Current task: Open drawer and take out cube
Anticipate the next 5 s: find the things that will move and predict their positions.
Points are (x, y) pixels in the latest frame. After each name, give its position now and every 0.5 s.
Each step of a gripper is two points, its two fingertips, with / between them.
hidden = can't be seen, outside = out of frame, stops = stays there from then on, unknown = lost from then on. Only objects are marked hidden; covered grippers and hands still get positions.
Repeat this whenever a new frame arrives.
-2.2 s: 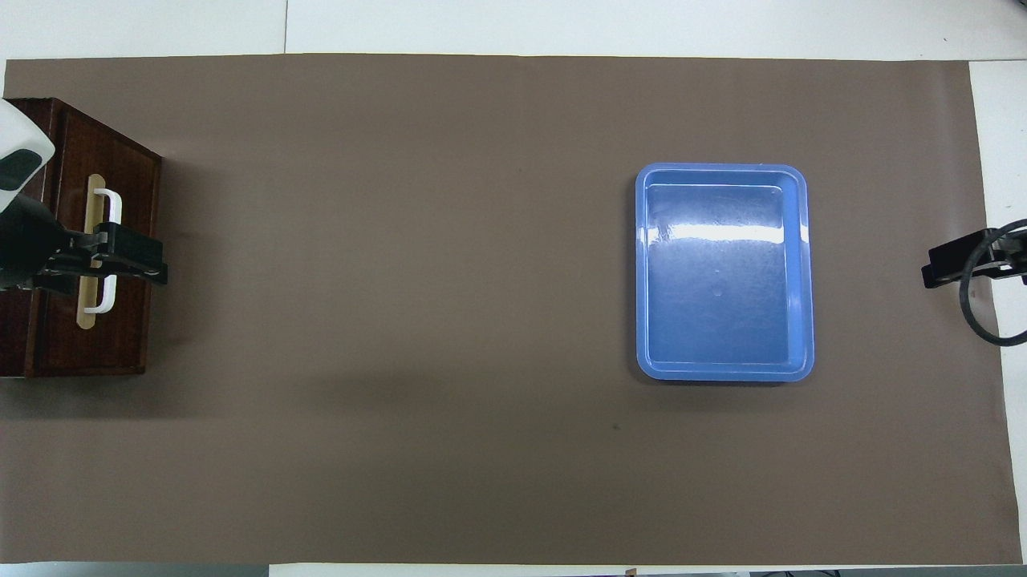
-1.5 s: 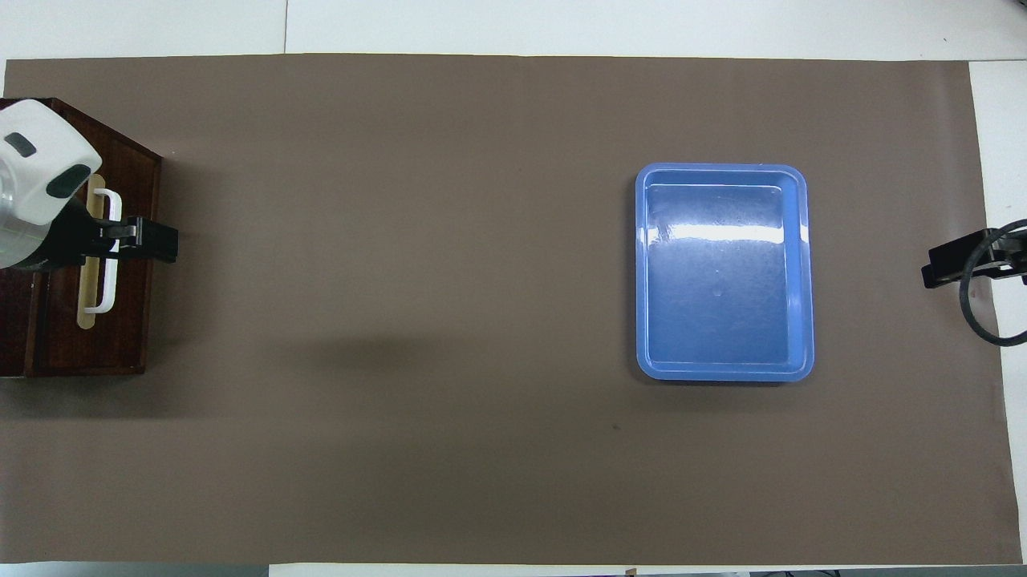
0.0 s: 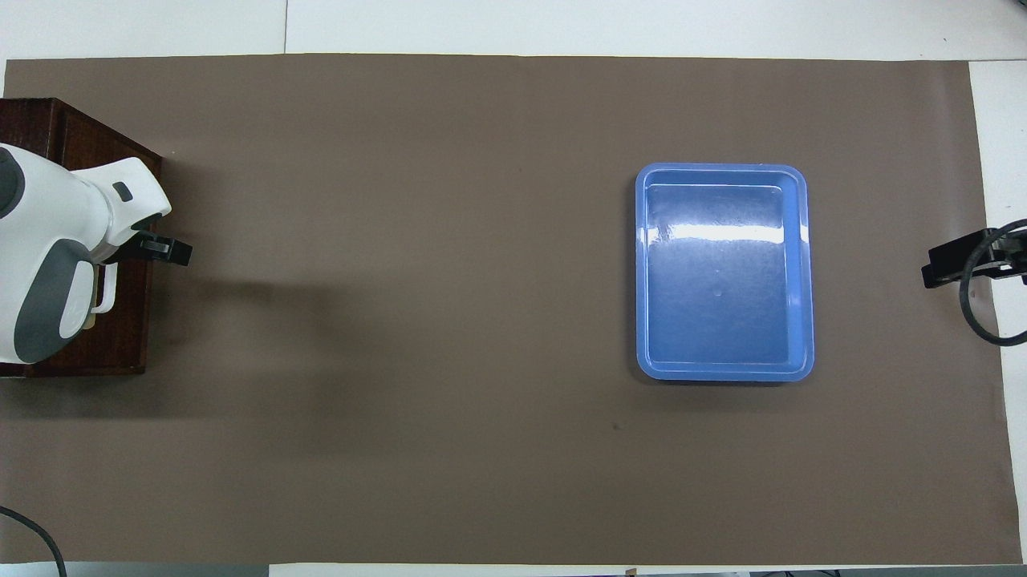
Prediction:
wooden drawer with white handle: (45, 250) (51, 250) (132, 248) stops
yellow cube: hidden hidden (135, 250) hidden (149, 250) (151, 251) (161, 237) (265, 221) (443, 249) (528, 278) (580, 297)
robot's left gripper: (170, 249)/(98, 233) (184, 255)/(116, 240) (308, 258)/(243, 247) (287, 233)/(215, 232) (148, 201)/(77, 226) (180, 224)/(123, 254) (166, 217)/(131, 237) (257, 186)/(228, 219) (470, 219)/(463, 262) (576, 266)/(578, 307) (571, 272)/(575, 312)
robot's right gripper: (1025, 273)/(932, 276) (1025, 272)/(932, 276) (1024, 272)/(932, 276) (1025, 272)/(932, 276) outside/(935, 276) outside/(935, 276) (1025, 273)/(933, 276) (938, 316)/(860, 285) (773, 359)/(724, 300) (647, 354)/(616, 293) (619, 332)/(599, 267)

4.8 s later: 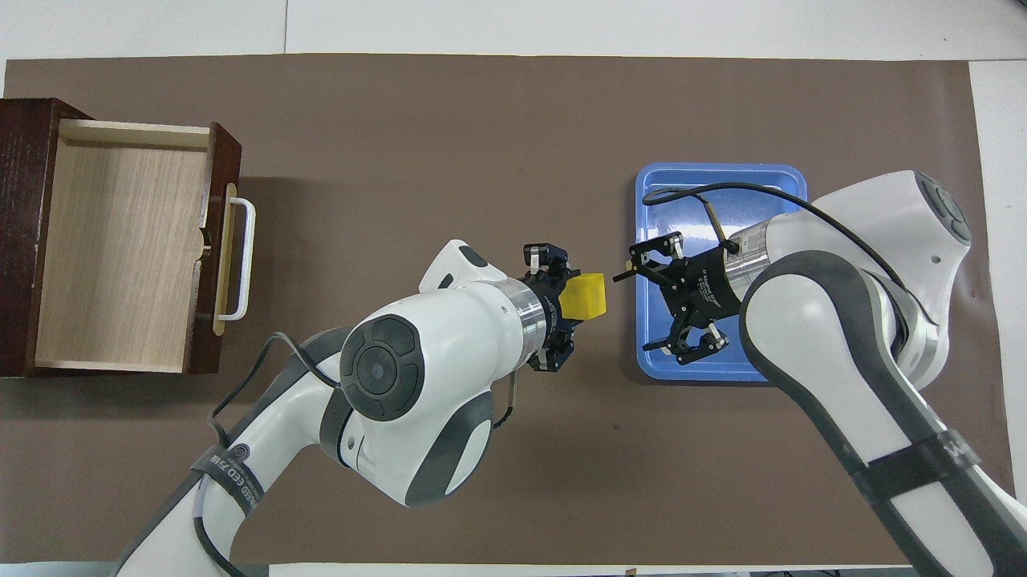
wooden drawer with white handle: (136, 248) (136, 248) (136, 248) (136, 248) (136, 248) (136, 248) (136, 248) (136, 248) (133, 248) (93, 247) (78, 247)
yellow cube: (583, 297) (577, 298) (575, 297) (575, 299) (573, 298) (573, 298) (634, 267) (685, 230) (685, 205) (677, 227) (677, 234)
robot's left gripper: (573, 271)/(576, 311) (569, 273)/(572, 313) (566, 271)/(570, 311) (565, 274)/(569, 314) (563, 272)/(568, 312) (557, 263)/(563, 316) (413, 199)/(412, 268) (268, 183)/(246, 246) (196, 179)/(152, 230) (141, 183)/(75, 218) (88, 194)/outside
robot's right gripper: (642, 340)/(616, 278) (595, 335)/(578, 270) (583, 334)/(568, 268) (576, 317)/(567, 273) (574, 315)/(567, 276) (578, 312)/(572, 272) (623, 287)/(621, 247) (710, 231)/(709, 193) (678, 235)/(673, 202) (676, 245)/(669, 213) (676, 253)/(668, 220)

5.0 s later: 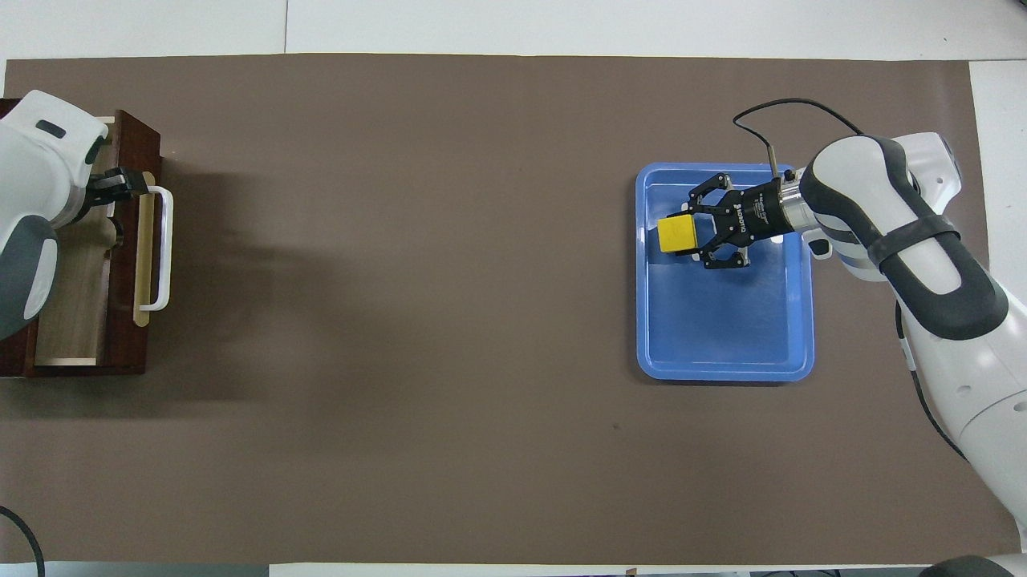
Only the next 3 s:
wooden drawer with white handle: (80, 247) (58, 249) (45, 250) stops
robot's left gripper: (93, 193)/(5, 199) (44, 189)/outside (71, 206)/outside (118, 239)/(36, 249) (169, 280)/(83, 295) (170, 261)/(88, 280) (164, 260)/(82, 280)
robot's right gripper: (676, 252)/(668, 221) (684, 261)/(672, 208) (709, 237)/(694, 178) (826, 237)/(775, 185) (943, 221)/(862, 221) (974, 269)/(890, 275) (999, 270)/(909, 278)

